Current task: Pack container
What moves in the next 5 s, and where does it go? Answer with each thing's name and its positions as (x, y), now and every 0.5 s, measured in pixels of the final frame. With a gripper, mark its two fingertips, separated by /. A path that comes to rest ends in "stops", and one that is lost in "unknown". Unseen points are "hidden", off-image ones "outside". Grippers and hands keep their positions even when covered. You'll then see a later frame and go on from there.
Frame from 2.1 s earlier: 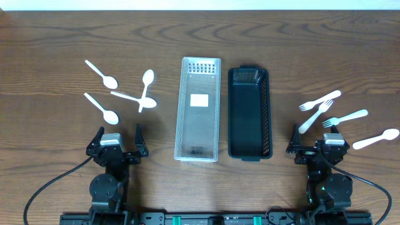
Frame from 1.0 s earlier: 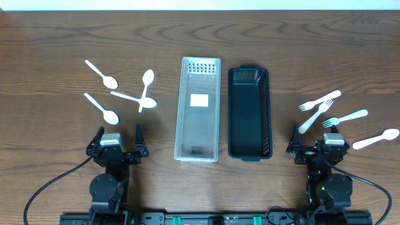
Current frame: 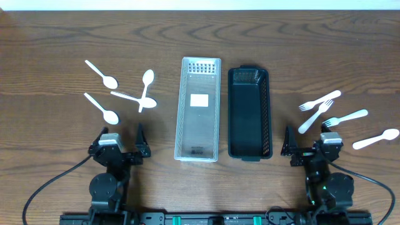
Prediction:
robot's left gripper: (108, 128)/(140, 126) (106, 109)/(141, 107) (126, 108)/(147, 106) (145, 108)/(150, 108) (162, 110)/(163, 110) (174, 114)/(175, 114) (177, 115)/(177, 115) (181, 117)/(181, 117) (156, 105)/(179, 111) (126, 100)/(160, 103) (121, 101)/(157, 104)
robot's right gripper: (288, 126)/(321, 125) (290, 100)/(325, 100) (287, 101)/(304, 102) (287, 109)/(290, 109) (269, 110)/(272, 110) (265, 110)/(268, 110) (264, 110)/(267, 110) (264, 110)/(268, 110) (265, 107)/(285, 109) (305, 82)/(335, 95) (363, 91)/(386, 117)

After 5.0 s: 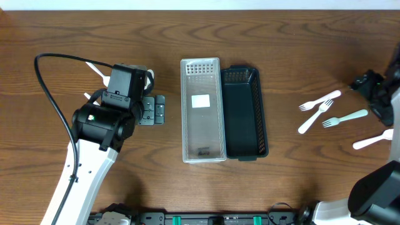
wide-handled white spoon: (376, 139) (376, 139) (376, 139) (376, 139) (377, 140) (362, 111) (311, 84) (248, 98) (237, 114) stops
robot's right gripper: (363, 91)/(386, 117) (395, 112)/outside (377, 129)/(393, 156) (379, 131)/(388, 145) (382, 138)/(383, 140) (379, 120)/(380, 121) (295, 68)/(296, 68) (244, 99)/(244, 99) (236, 102)/(246, 101) (339, 48)/(360, 64) (354, 96)/(365, 115)

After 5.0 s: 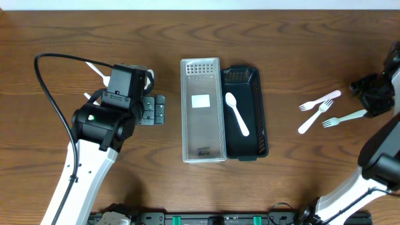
mint green fork: (345, 118) (345, 118) (344, 116) (344, 116) (342, 114) (340, 111) (340, 109) (314, 105) (281, 99) (248, 92) (243, 101)
robot's right gripper: (354, 96)/(365, 115) (335, 105)/(345, 122) (336, 110)/(342, 121) (335, 112)/(341, 122) (326, 110)/(332, 120) (326, 112)/(330, 119) (326, 112)/(330, 118) (340, 103)/(344, 108) (284, 80)/(290, 83) (242, 105)/(248, 105) (236, 109)/(248, 109)

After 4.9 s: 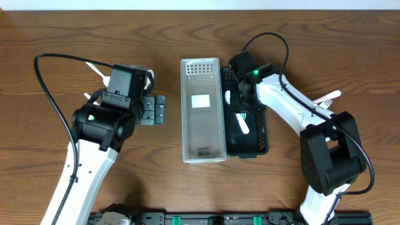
white plastic fork: (315, 116) (315, 116) (315, 116) (315, 116) (315, 116) (316, 117) (317, 117) (319, 119) (314, 107) (266, 98) (244, 101)
robot's right gripper: (237, 109)/(247, 109) (242, 77)/(259, 78) (345, 59)/(363, 77) (327, 96)/(342, 110) (321, 104)/(335, 118) (318, 110)/(333, 123) (317, 113)/(329, 124) (321, 117)/(322, 119) (318, 112)/(320, 113) (254, 70)/(256, 71) (237, 101)/(243, 101)

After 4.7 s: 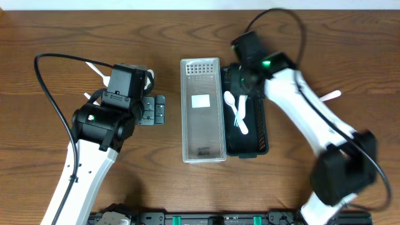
white plastic fork: (243, 96) (245, 104) (246, 113) (246, 114) stops
pinkish white plastic fork: (320, 100) (320, 100) (320, 100) (320, 100) (320, 100) (320, 100) (319, 99) (314, 92) (290, 70) (241, 103) (240, 105)
robot's right gripper: (240, 88)/(242, 88) (236, 100)/(243, 100) (268, 32)/(280, 36) (333, 58)/(344, 72) (318, 80)/(328, 92) (310, 94)/(320, 106) (311, 97)/(314, 102) (311, 102)/(312, 103) (279, 60)/(281, 60) (239, 98)/(241, 98) (238, 107)/(244, 106)

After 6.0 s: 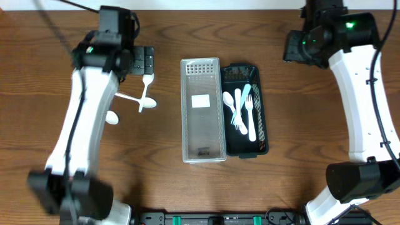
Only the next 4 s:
thin white spoon: (145, 91) (145, 91) (145, 91) (145, 91) (144, 90) (142, 88) (139, 82) (165, 88) (200, 103)
robot's left gripper: (112, 59)/(145, 62) (127, 79)/(154, 83) (128, 85)/(154, 89) (129, 87)/(154, 90) (138, 88)/(147, 89) (141, 87)/(143, 88) (139, 87)/(140, 87) (172, 73)/(173, 73) (206, 96)/(207, 97)
robot's right gripper: (288, 53)/(307, 56) (299, 53)/(317, 57) (299, 55)/(318, 59) (299, 55)/(318, 59) (299, 55)/(318, 59) (301, 55)/(320, 60) (304, 51)/(323, 56) (360, 54)/(378, 64) (341, 80)/(357, 88)

